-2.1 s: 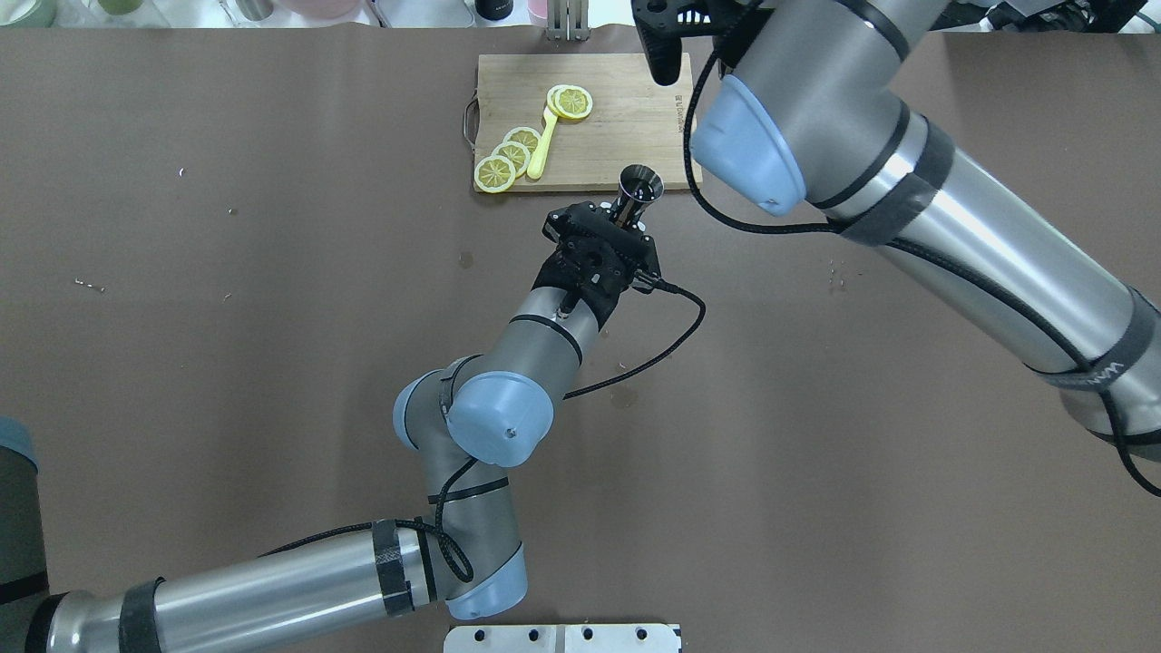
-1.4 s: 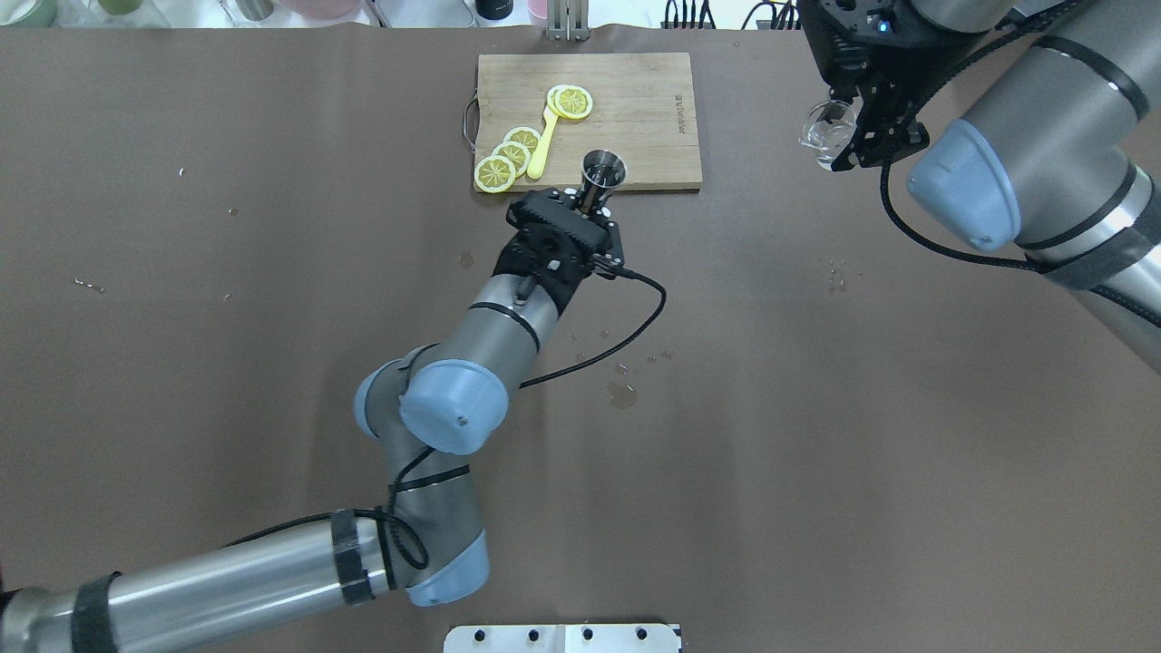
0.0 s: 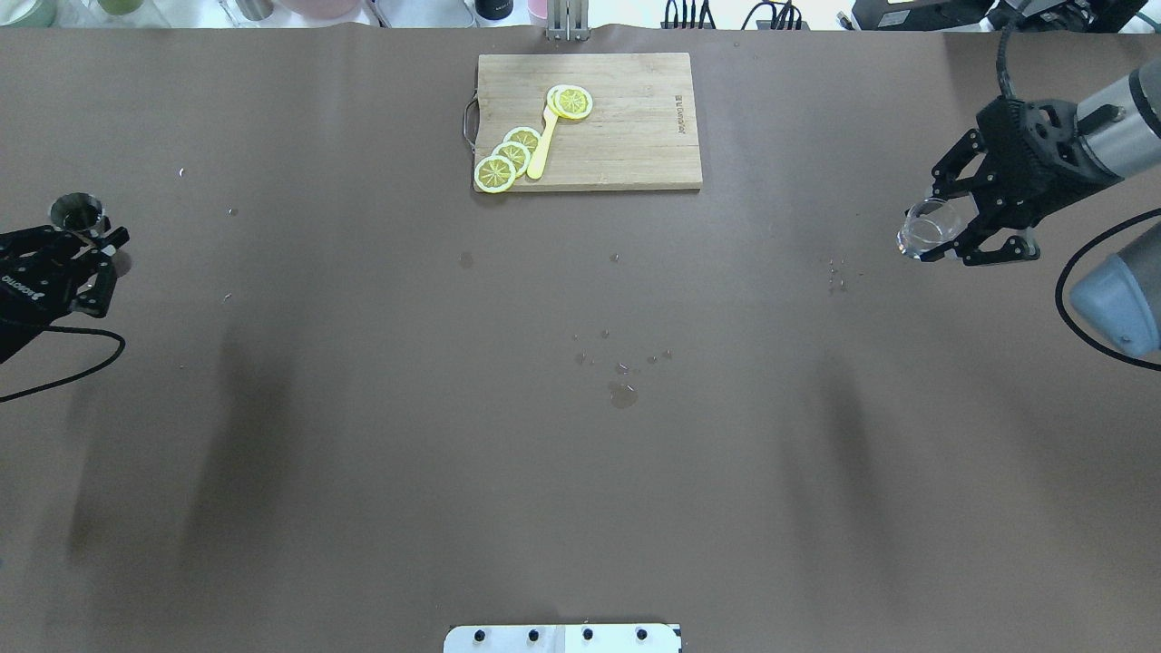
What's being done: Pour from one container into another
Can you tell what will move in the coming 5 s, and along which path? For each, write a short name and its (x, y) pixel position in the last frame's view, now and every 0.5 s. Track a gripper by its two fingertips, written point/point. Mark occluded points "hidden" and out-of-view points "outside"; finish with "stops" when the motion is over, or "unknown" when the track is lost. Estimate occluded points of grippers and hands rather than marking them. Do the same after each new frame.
steel jigger: (93, 234) (32, 244) (15, 293) (6, 317) (12, 311) (28, 310) (46, 317) (53, 321) (57, 324) (61, 331) (62, 335)
small clear glass cup: (931, 229) (963, 229) (983, 202) (989, 194) (998, 205) (1004, 212) (1015, 222) (1019, 226) (1014, 221) (1008, 213) (968, 210)
robot's left gripper: (116, 220)/(131, 229) (40, 227)/(56, 233) (23, 273)/(39, 277) outside/(13, 294) (7, 289)/(24, 288) (29, 299)/(46, 298) (51, 305)/(68, 303) (60, 305)/(76, 303) (62, 307)/(78, 305) (65, 312)/(85, 309) (55, 316)/(97, 312)
robot's right gripper: (916, 258)/(902, 220) (951, 258)/(939, 222) (972, 226)/(961, 192) (974, 219)/(964, 185) (983, 230)/(972, 197) (988, 236)/(978, 203) (997, 246)/(988, 213) (1003, 252)/(994, 220) (997, 244)/(987, 212) (990, 235)/(983, 201) (963, 227)/(957, 193)

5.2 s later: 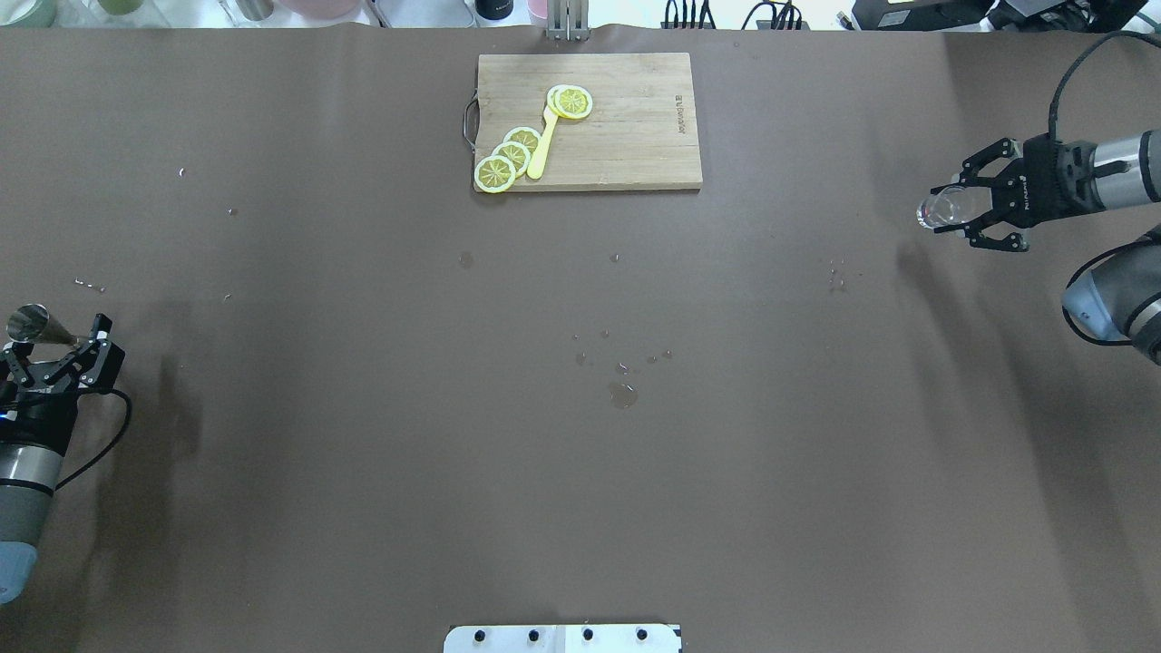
small clear glass cup: (947, 209) (937, 215) (926, 222) (918, 231) (913, 239) stops
robot's left gripper: (36, 322)/(102, 315) outside/(70, 313) outside/(37, 305) outside/(33, 285) outside/(39, 227) outside/(17, 180) outside outside outside outside outside
robot's right gripper: (928, 230)/(925, 197) (904, 237)/(903, 204) (903, 244)/(904, 212) (900, 250)/(903, 218) (898, 257)/(902, 226) (896, 259)/(900, 229) (896, 264)/(901, 225) (899, 272)/(907, 216) (893, 263)/(902, 208) (898, 220)/(910, 167) (925, 115)/(952, 69)

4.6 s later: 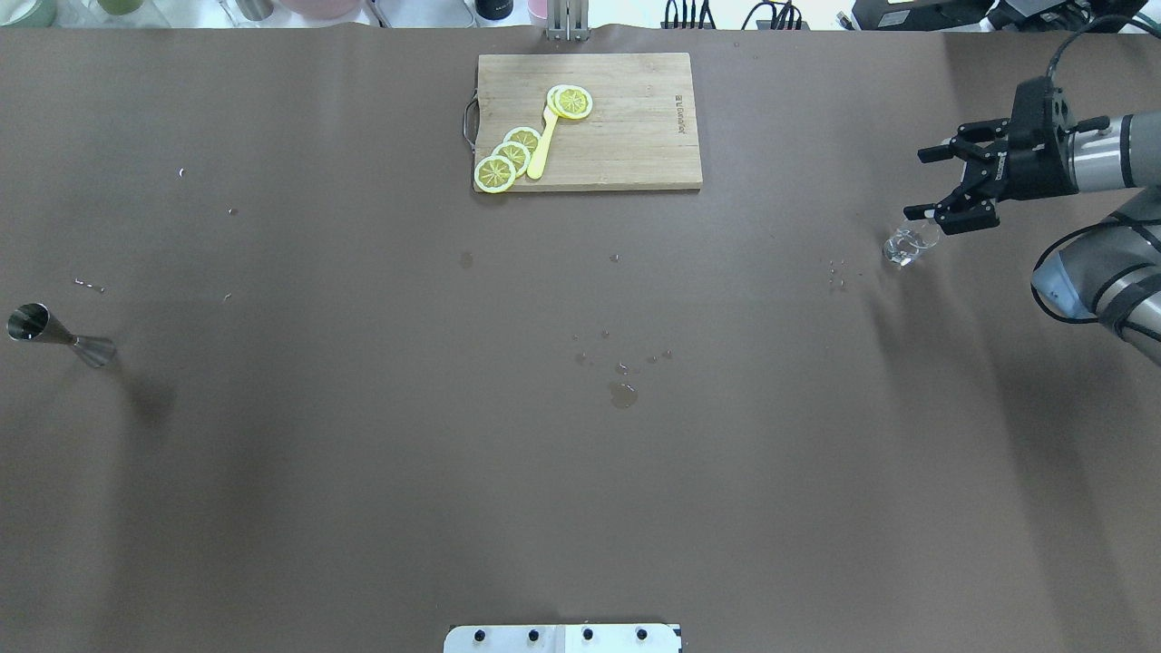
robot's right gripper: (899, 210)/(912, 157) (930, 102)/(958, 58) (956, 39)/(1004, 4) (996, 53)/(1056, 27) (1045, 104)/(1114, 89) (1119, 185)/outside outside outside outside outside outside

